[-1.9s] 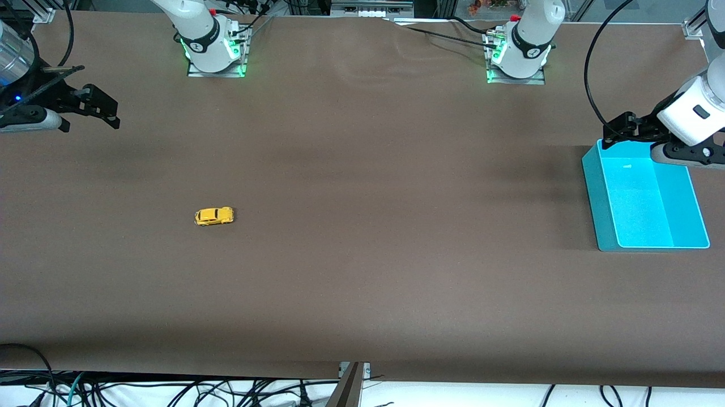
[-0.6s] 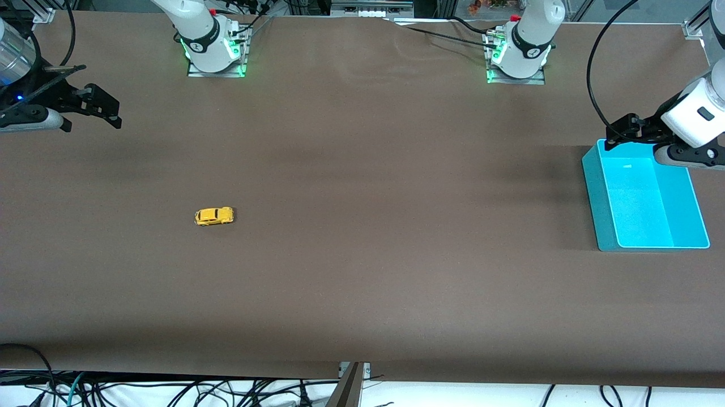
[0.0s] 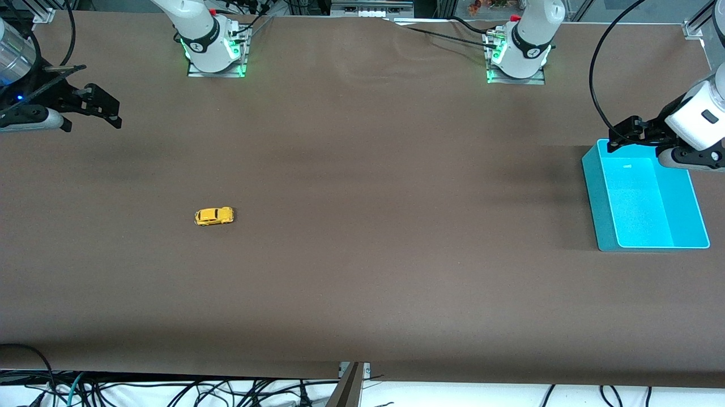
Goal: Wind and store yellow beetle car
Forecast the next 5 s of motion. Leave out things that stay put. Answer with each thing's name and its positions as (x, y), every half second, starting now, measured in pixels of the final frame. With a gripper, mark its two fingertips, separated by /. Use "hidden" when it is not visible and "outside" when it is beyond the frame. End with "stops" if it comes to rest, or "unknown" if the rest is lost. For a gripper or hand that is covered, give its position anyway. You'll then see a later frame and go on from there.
robot's right gripper: (72, 128)/(117, 125) (72, 128)/(117, 124) (72, 128)/(118, 124) (72, 127)/(118, 124) (80, 125)/(125, 121) (109, 133)/(153, 126) (155, 162)/(190, 147) (184, 191)/(203, 162) (204, 220)/(209, 191) (207, 224)/(211, 196) (208, 227)/(211, 206)

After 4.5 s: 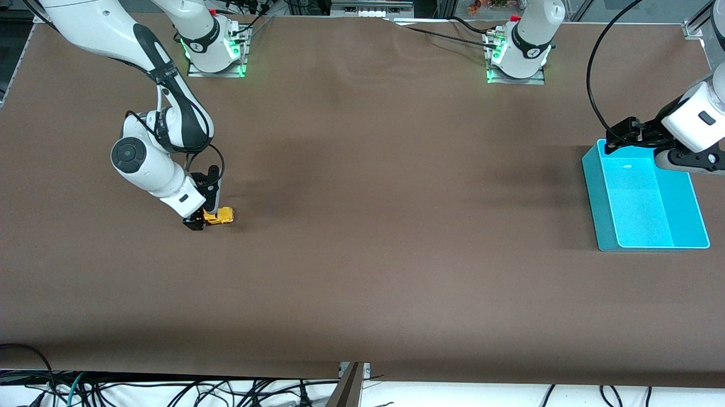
yellow beetle toy car: (214, 216) (215, 216) (217, 216) (216, 215) (201, 216) (174, 218) (152, 219) (164, 219) (219, 219) (337, 222) (498, 226)
robot's right gripper: (207, 224)/(210, 196) (208, 227)/(211, 206) (209, 224)/(211, 212) (214, 221)/(215, 208) (200, 223)/(201, 210) (170, 225)/(171, 212) (142, 225)/(144, 213) (140, 225)/(142, 212) (147, 233)/(149, 206) (149, 246)/(153, 213) (117, 211)/(139, 177)

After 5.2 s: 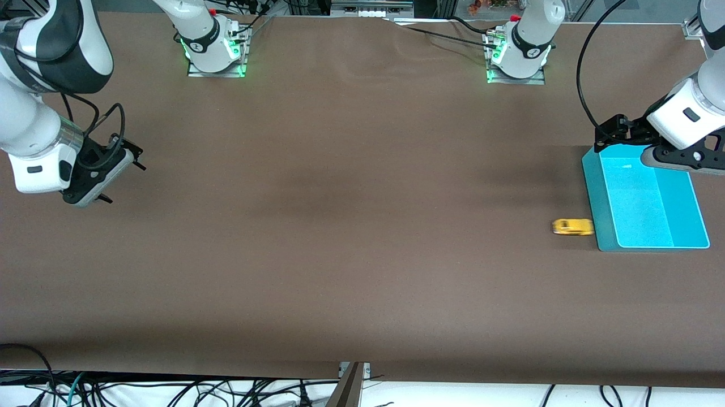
yellow beetle toy car: (573, 227) (572, 227) (572, 227) (571, 227) (571, 227) (571, 227) (571, 226) (571, 224) (579, 211) (611, 191) (639, 183)
robot's left gripper: (598, 148)/(643, 153) (597, 148)/(642, 154) (589, 157)/(627, 174) (598, 183)/(616, 214) (586, 215)/(593, 246) (574, 213)/(579, 243) (569, 209)/(572, 236) (570, 215)/(571, 229) (574, 205)/(575, 220) (608, 182)/(608, 199) (650, 177)/(651, 191)
robot's right gripper: (110, 198)/(141, 169) (101, 165)/(145, 153) (81, 139)/(125, 133) (74, 134)/(119, 128) (62, 134)/(108, 129) stops

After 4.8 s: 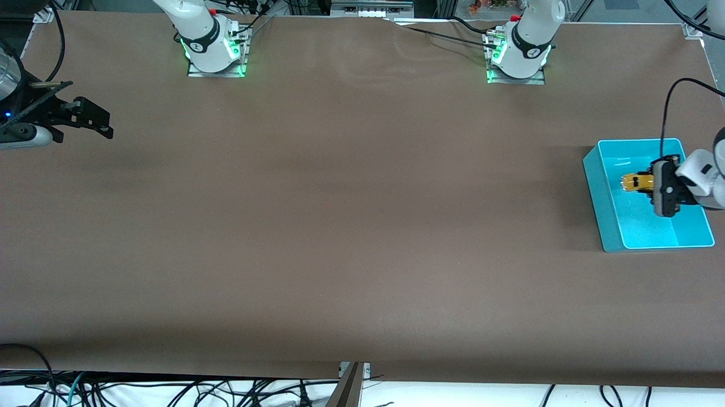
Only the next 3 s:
robot's left gripper: (642, 174)/(642, 190) (639, 179)/(640, 193) (643, 177)/(643, 202) (670, 168)/(674, 199) (647, 172)/(658, 203) (584, 170)/(605, 200) (563, 166)/(594, 193)

